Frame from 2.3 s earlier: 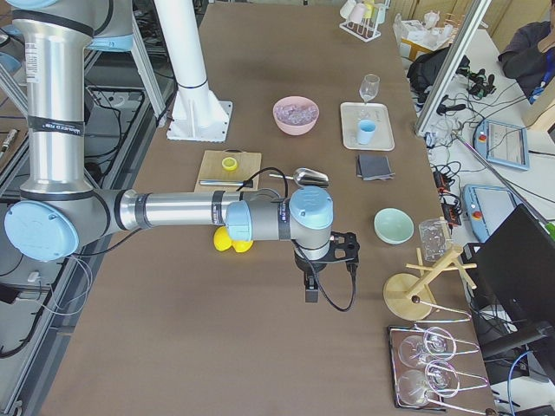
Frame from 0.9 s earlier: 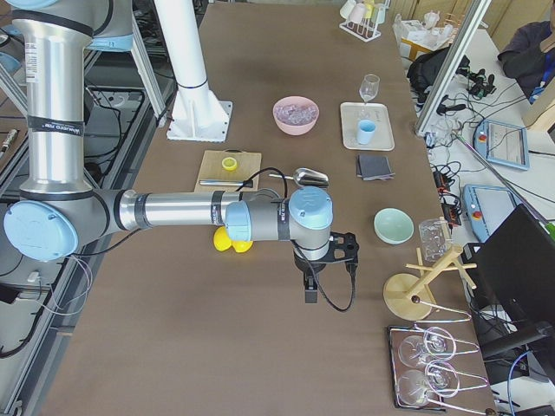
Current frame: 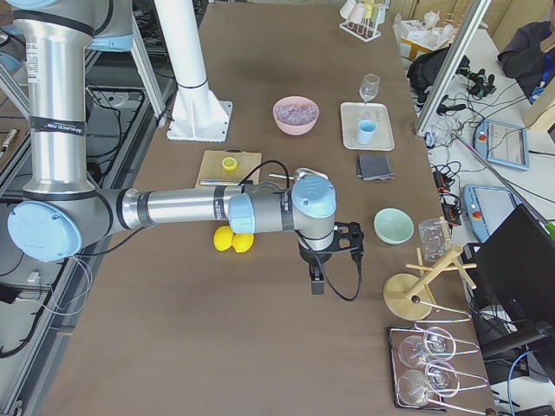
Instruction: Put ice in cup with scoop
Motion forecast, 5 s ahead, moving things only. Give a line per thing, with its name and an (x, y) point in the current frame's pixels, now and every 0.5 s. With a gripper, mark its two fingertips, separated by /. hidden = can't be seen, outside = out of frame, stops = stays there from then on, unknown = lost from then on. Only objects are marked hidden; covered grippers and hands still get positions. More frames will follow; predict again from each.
robot's left gripper: outside/(303, 0) outside/(303, 1) outside/(304, 1) (307, 1)/(308, 8) (313, 17)/(308, 23) (315, 31)/(306, 35) (317, 42)/(307, 46) (316, 56)/(303, 59) (321, 65)/(304, 69) (319, 77)/(301, 80) (317, 86)/(299, 90)
robot's right gripper: (317, 258)/(318, 289) (318, 242)/(321, 272) (310, 209)/(313, 235) (303, 179)/(303, 200) (293, 161)/(293, 180) (282, 160)/(282, 177) (277, 166)/(278, 183) (279, 170)/(279, 186) (279, 170)/(279, 186) (278, 175)/(278, 184) (278, 178)/(278, 182)

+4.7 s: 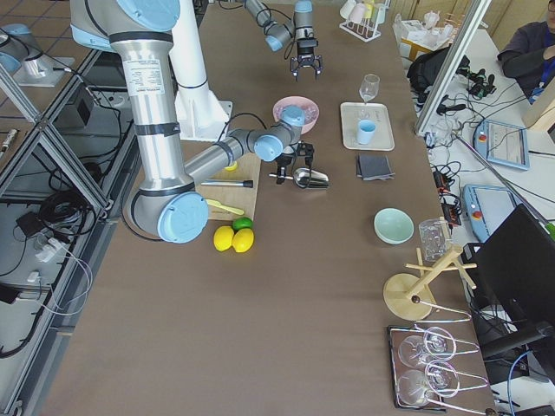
metal ice scoop: (305, 178) (304, 175) (312, 168) (321, 161) (314, 160) (307, 156) (294, 140) (281, 124) (275, 113) (277, 111) (277, 107)
robot's left gripper: (317, 81)/(299, 84) (316, 91)/(298, 95) (315, 94)/(297, 98) stops
robot's right gripper: (278, 178)/(278, 182) (278, 177)/(278, 181) (280, 169)/(281, 173) (296, 174)/(298, 178) (295, 175)/(298, 178) (288, 167)/(292, 170) (274, 141)/(278, 144) (260, 128)/(265, 131) (260, 113)/(264, 116) (262, 109)/(266, 111) (258, 106)/(262, 109)

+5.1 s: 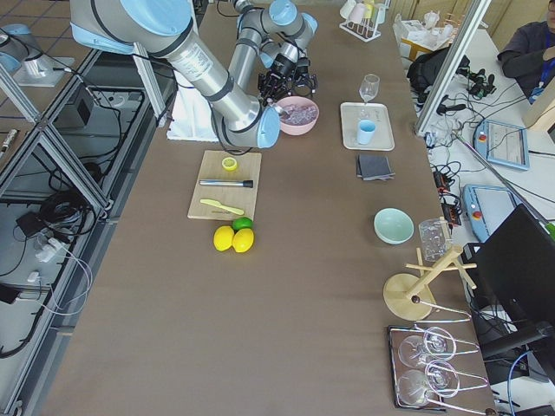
metal ice scoop: (277, 107) (279, 108) (280, 109) (283, 110) (286, 111) (289, 112) (290, 113) (290, 114) stops
robot's right gripper: (258, 105)/(262, 108) (260, 104)/(264, 107) (264, 107)/(268, 109) (264, 111)/(268, 113) (268, 115)/(271, 117) (272, 119)/(276, 120) (276, 124)/(280, 126) stops

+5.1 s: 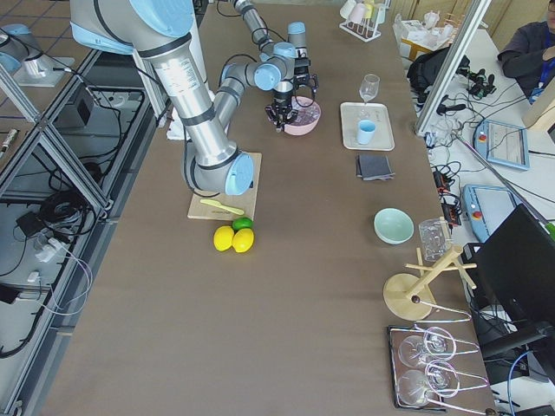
metal ice scoop: (288, 118) (285, 117) (283, 116) (288, 108) (292, 100) (297, 95) (302, 94) (308, 93) (318, 98) (324, 102) (330, 105)
robot's left gripper: (316, 96)/(298, 100) (316, 97)/(298, 100) (316, 95)/(298, 99) (315, 93)/(297, 97) (313, 89)/(295, 92) (310, 78)/(292, 81) (306, 58)/(289, 63) (307, 37)/(291, 42) (307, 16)/(294, 22) (304, 0)/(297, 7) outside
robot's right gripper: (278, 129)/(282, 130) (278, 133)/(282, 134) (274, 129)/(278, 130) (276, 125)/(281, 126) (281, 118)/(285, 119) (286, 112)/(291, 113) (290, 111)/(294, 112) (292, 113)/(296, 114) (298, 119)/(302, 121) (302, 126)/(305, 130) (305, 126)/(306, 130)

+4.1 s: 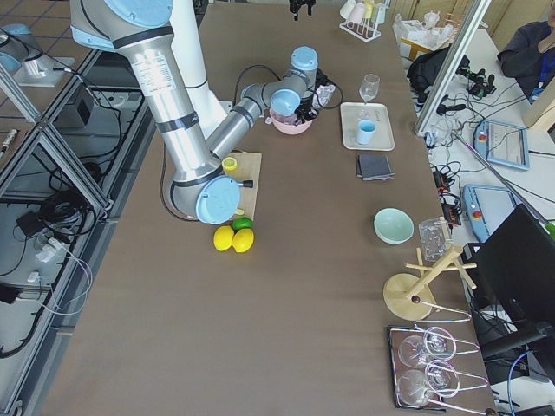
metal ice scoop: (319, 99) (325, 102) (331, 105) (337, 108) (341, 110) (346, 111) (350, 113) (350, 112) (349, 111) stops
robot's left gripper: (306, 15)/(294, 20) outside/(297, 6) outside stops
robot's right gripper: (299, 120)/(303, 122) (303, 126)/(306, 130) (305, 125)/(306, 129) (308, 117)/(309, 120) (315, 114)/(317, 117) (317, 117)/(318, 121) (325, 115)/(326, 119) (327, 109)/(328, 113) (324, 109)/(325, 113) (322, 109)/(323, 112) (319, 106)/(319, 110)

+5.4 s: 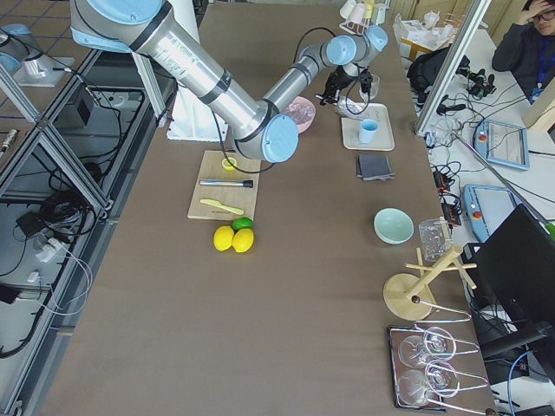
metal ice scoop: (346, 107) (347, 104) (349, 101) (349, 100) (348, 100) (347, 101) (344, 101) (323, 132) (311, 156) (307, 172) (306, 175)
robot's right gripper: (319, 102)/(319, 106) (325, 94)/(325, 98) (324, 91)/(324, 95) (324, 91)/(323, 95) (322, 90)/(321, 94) (321, 91)/(320, 96) (311, 100)/(311, 105) (294, 128)/(294, 132) (282, 158)/(282, 162) (278, 171)/(278, 175) (277, 176)/(277, 179)

